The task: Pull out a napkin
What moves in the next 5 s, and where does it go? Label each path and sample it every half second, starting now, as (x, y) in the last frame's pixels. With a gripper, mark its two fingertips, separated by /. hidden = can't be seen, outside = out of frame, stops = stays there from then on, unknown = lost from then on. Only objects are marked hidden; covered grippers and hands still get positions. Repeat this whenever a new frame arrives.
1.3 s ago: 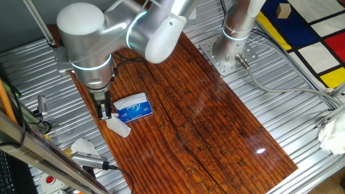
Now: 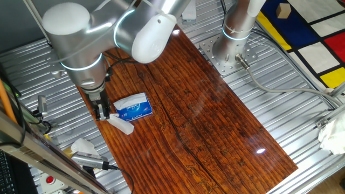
white paper napkin: (120, 124) (121, 124) (121, 124) (123, 124) (123, 123) (121, 123) (120, 123) (120, 123) (128, 130) (139, 130) (145, 131)
gripper: (107, 117)/(107, 117) (107, 117)/(107, 117) (107, 117)/(107, 117) (107, 117)/(107, 117) (107, 117)/(107, 117) (107, 117)/(107, 117) (107, 117)/(107, 117) (108, 117)/(108, 117) (119, 124)/(119, 124) (135, 125)/(135, 125) (143, 131)/(143, 131)

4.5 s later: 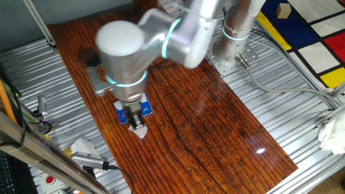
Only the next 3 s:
white paper napkin: (139, 130) (145, 131) (149, 132) (150, 132) (156, 132) (171, 136) (171, 136)
gripper: (135, 125)/(135, 125) (143, 131)/(143, 131) (148, 131)/(148, 131) (148, 131)/(148, 131) (149, 131)/(148, 130) (150, 135)/(146, 127) (149, 135)/(144, 125)

